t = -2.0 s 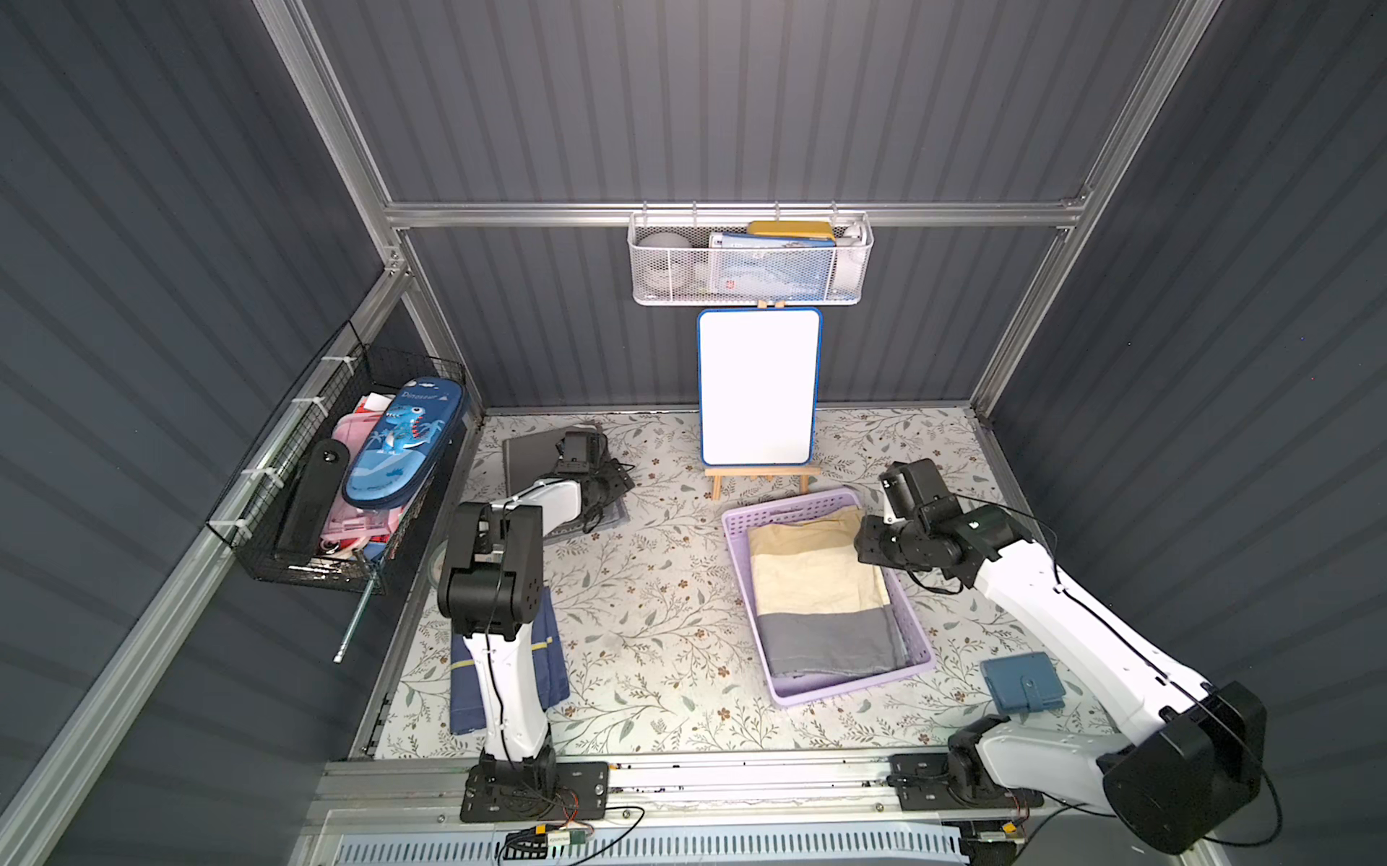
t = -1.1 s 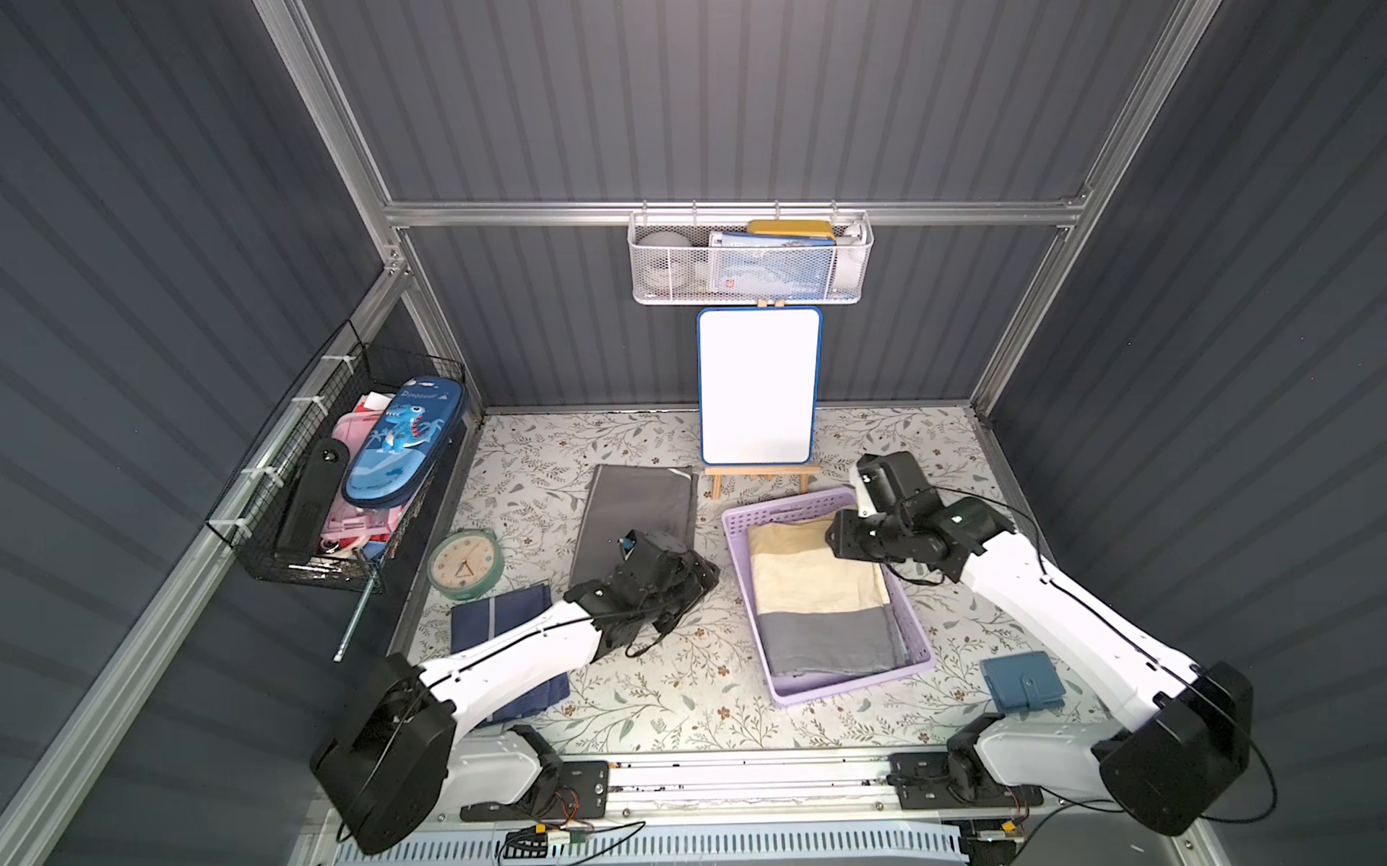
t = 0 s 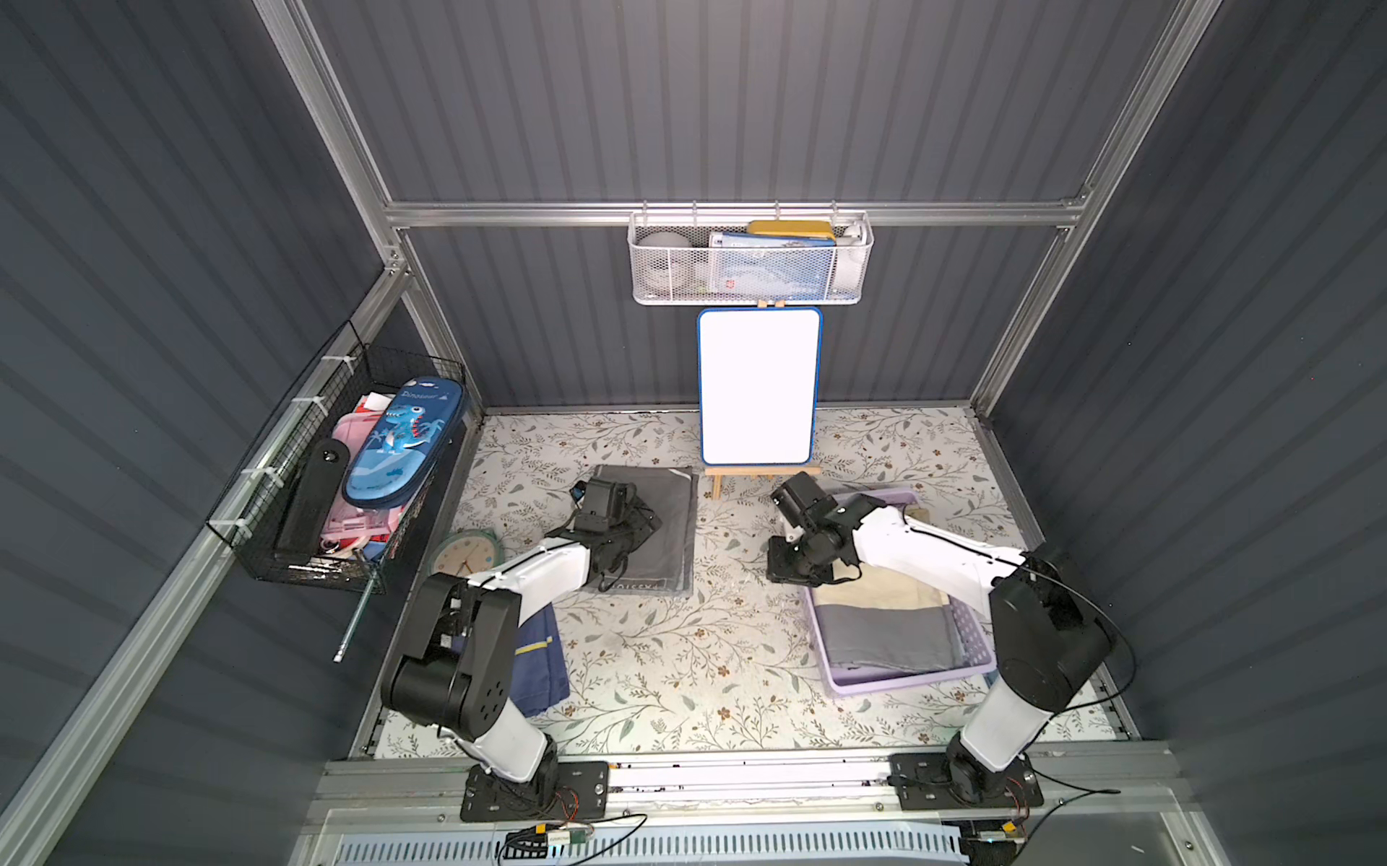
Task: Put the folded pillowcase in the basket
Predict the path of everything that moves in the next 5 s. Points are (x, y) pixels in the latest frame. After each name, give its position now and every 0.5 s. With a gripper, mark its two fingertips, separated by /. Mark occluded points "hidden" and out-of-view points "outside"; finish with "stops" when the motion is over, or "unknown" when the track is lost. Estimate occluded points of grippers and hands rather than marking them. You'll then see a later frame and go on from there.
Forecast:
gray folded pillowcase: (641, 528) (639, 528) (641, 528) (648, 538) (671, 575) (713, 618) (720, 624) (721, 622) (731, 578) (821, 523) (891, 557)
robot's left gripper: (622, 542)/(652, 515) (636, 584)/(665, 557) (615, 523)/(643, 490) (585, 518)/(617, 484) (586, 518)/(619, 485) (629, 556)/(660, 533) (643, 566)/(666, 553) (666, 555)/(666, 555) (681, 508)/(681, 508) (746, 448)/(746, 448) (843, 493)/(843, 493)
robot's right gripper: (769, 575)/(787, 576) (770, 560)/(788, 562) (691, 573)/(719, 573) (667, 583)/(688, 583) (716, 622)/(718, 622) (782, 673)/(783, 672) (784, 674)/(786, 673) (783, 672)/(784, 672) (783, 634)/(785, 634) (885, 557)/(887, 557) (962, 582)/(964, 583)

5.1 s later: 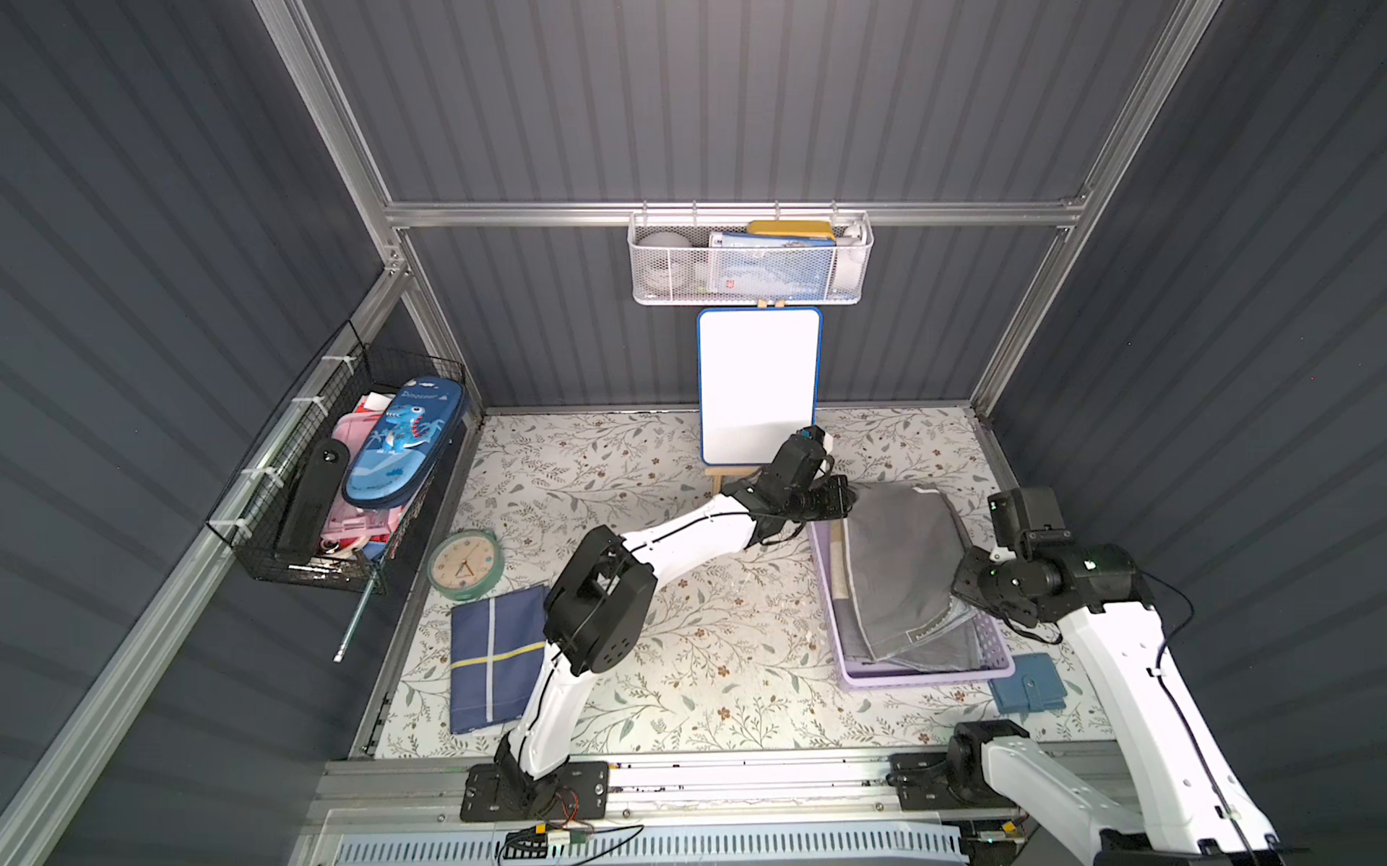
navy striped folded pillowcase: (507, 656) (507, 656) (507, 656) (507, 656) (507, 656) (507, 656) (504, 656) (522, 658) (593, 661) (676, 656) (676, 656)
robot's left gripper: (851, 496)/(851, 496) (844, 514)/(844, 514) (827, 506)/(862, 504) (762, 467)/(800, 456) (632, 441)/(669, 417) (609, 430)/(647, 402) (609, 443)/(647, 416) (603, 445)/(642, 419) (608, 451)/(646, 426) (640, 495)/(678, 471) (647, 559)/(676, 534)
robot's right gripper: (970, 589)/(972, 590) (963, 598)/(965, 599) (956, 587)/(996, 606) (862, 570)/(891, 577) (671, 638)/(698, 629) (560, 689)/(588, 674) (541, 702)/(567, 690) (567, 694)/(567, 694) (694, 660)/(694, 660) (737, 654)/(762, 645) (725, 679)/(755, 662)

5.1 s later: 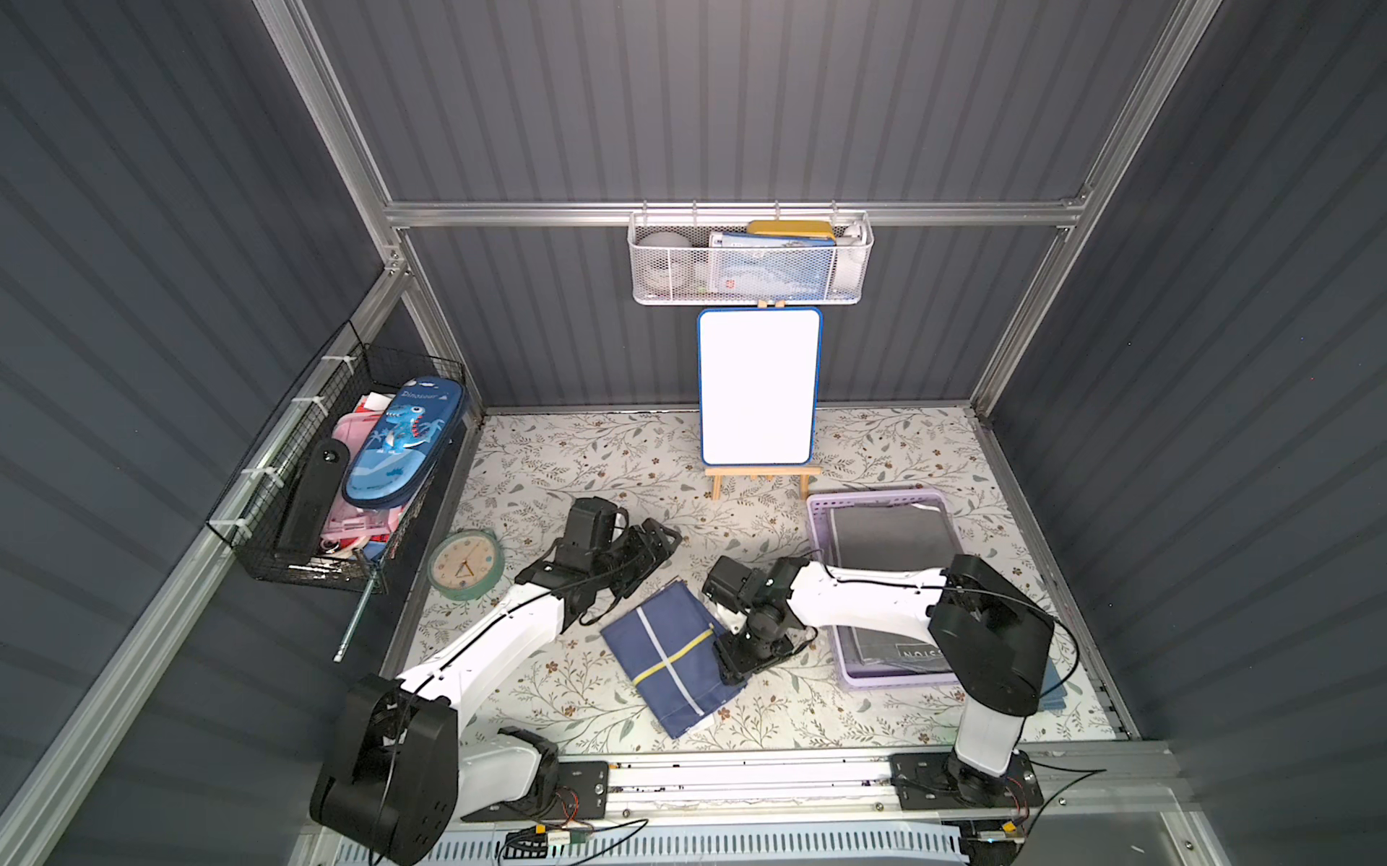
navy striped folded pillowcase: (676, 656) (707, 640) (734, 628) (738, 624) (737, 624) (741, 586) (829, 534) (882, 547) (902, 572) stops
robot's left gripper: (649, 563)/(677, 538) (649, 551)/(676, 526) (669, 581)/(698, 560) (671, 594)/(698, 574) (679, 579)/(684, 575) (684, 551)/(684, 551) (762, 457)/(763, 456) (845, 503)/(845, 503) (856, 510)/(856, 510) (832, 522)/(877, 513) (829, 546)/(882, 543)
robot's right gripper: (725, 681)/(753, 666) (775, 652)/(775, 652) (795, 654)/(795, 654) (788, 651)/(788, 651) (786, 652)/(786, 652) (788, 630)/(788, 630) (868, 565)/(868, 565) (944, 607)/(944, 607) (946, 607)/(952, 611) (940, 586)/(972, 604) (933, 573)/(963, 590)

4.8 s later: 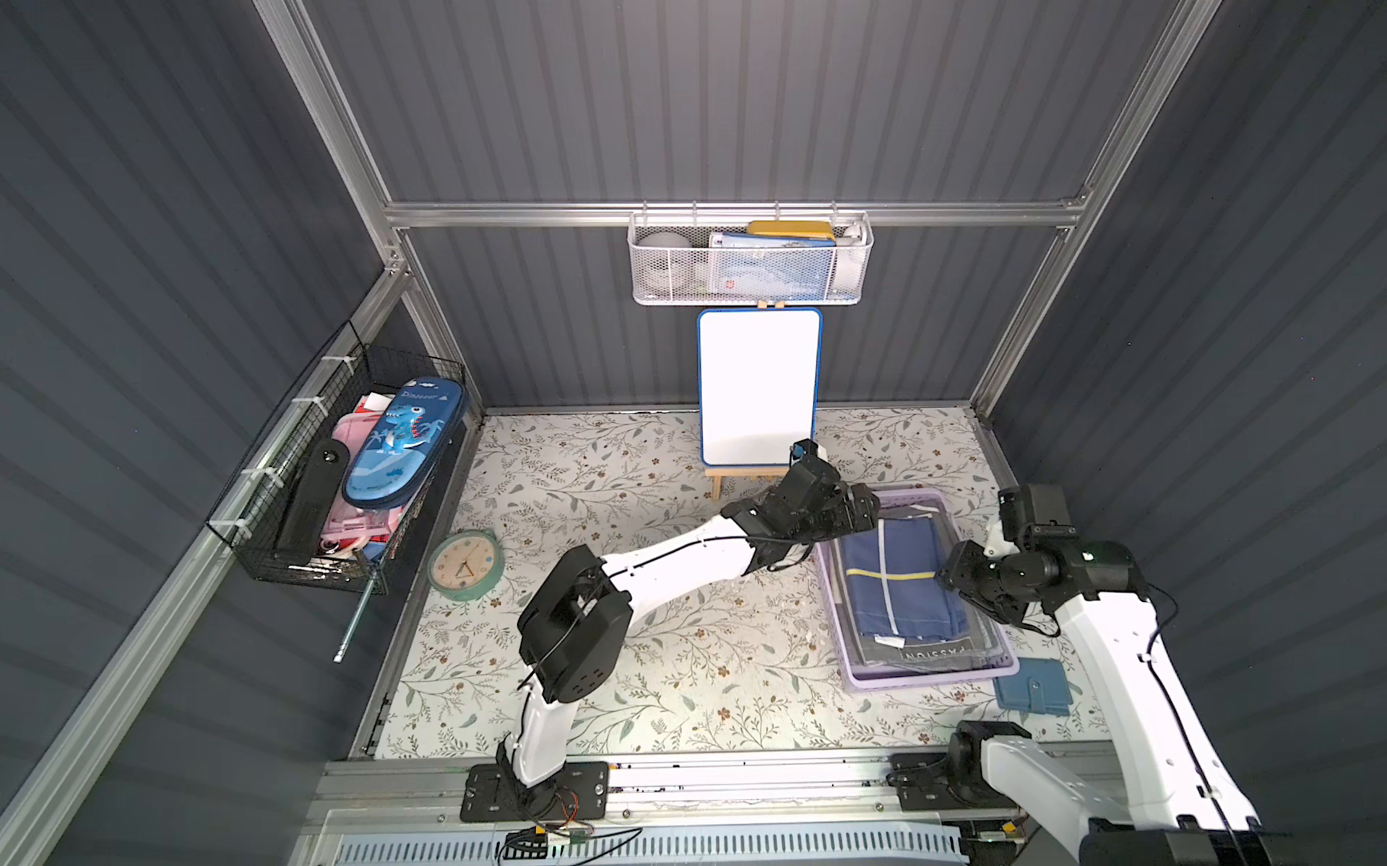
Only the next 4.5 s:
gray folded pillowcase: (908, 585) (908, 585) (905, 586) (870, 583) (790, 567) (759, 559) stops
navy striped folded pillowcase: (902, 578) (901, 578) (897, 580) (862, 575) (783, 557) (752, 550) stops
purple plastic basket: (910, 587) (910, 587) (907, 588) (870, 585) (790, 571) (759, 564) stops
robot's left gripper: (828, 513)/(878, 504) (828, 572)/(878, 567) (814, 587)/(843, 583) (785, 594)/(787, 593) (681, 569)/(684, 568) (643, 562)/(688, 554) (604, 525)/(656, 499) (509, 466)/(567, 447) (511, 479)/(564, 466) (502, 477)/(556, 462)
robot's right gripper: (936, 576)/(966, 593) (930, 568)/(959, 584) (928, 571)/(952, 584) (935, 576)/(939, 578) (906, 562)/(910, 565) (858, 567)/(872, 574) (872, 502)/(906, 516) (906, 491)/(963, 499) (889, 539)/(940, 543) (890, 513)/(940, 517)

